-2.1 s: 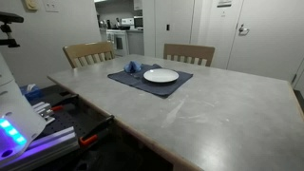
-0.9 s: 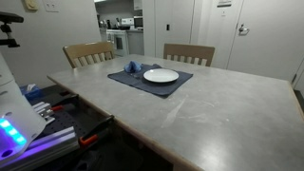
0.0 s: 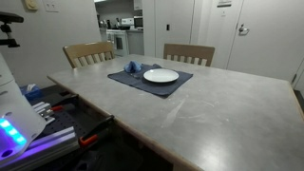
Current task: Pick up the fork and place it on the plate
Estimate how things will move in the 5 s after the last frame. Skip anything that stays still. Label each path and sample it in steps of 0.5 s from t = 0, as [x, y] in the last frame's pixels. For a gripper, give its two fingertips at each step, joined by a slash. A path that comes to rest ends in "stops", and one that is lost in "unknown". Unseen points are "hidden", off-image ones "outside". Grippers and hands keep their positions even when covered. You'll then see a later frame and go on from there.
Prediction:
gripper: outside outside outside [129, 8]/[109, 1] [127, 11]/[107, 5] [128, 27]/[109, 22] [130, 28]/[112, 26] [132, 39]/[115, 38] [132, 36]/[115, 35] [131, 38]/[114, 38] [132, 50]/[116, 50]

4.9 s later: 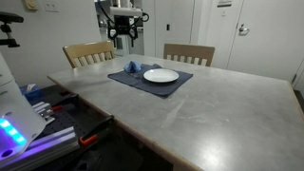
gripper: [132, 46]/[116, 47] [130, 58]/[114, 58] [128, 61]/[113, 61] [132, 65]/[117, 65] [139, 68]/[126, 70] [140, 70]/[127, 73] [140, 71]/[127, 74] [138, 72]/[126, 74] [136, 73]/[127, 75] [133, 74]/[131, 75] [132, 75]/[131, 75]

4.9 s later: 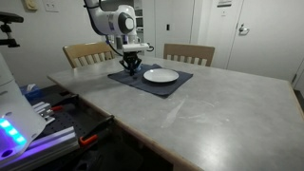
metal fork: [133, 76] [135, 75] [137, 74] [141, 72] [145, 70] [149, 69] [151, 72] [151, 74] stops
gripper: [132, 75]/[131, 75] [133, 75]/[132, 75] [138, 73]/[137, 73] [143, 74]/[141, 74] [147, 71]/[145, 71] [149, 69]/[148, 69] [152, 71]/[151, 71] [152, 74]/[150, 74] [152, 74]/[150, 74] stops

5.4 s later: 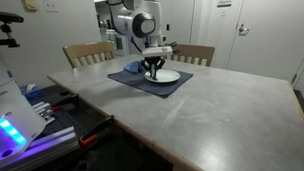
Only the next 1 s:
gripper: [155, 75]/[151, 76] [161, 74]/[150, 75] [164, 65]/[149, 68]

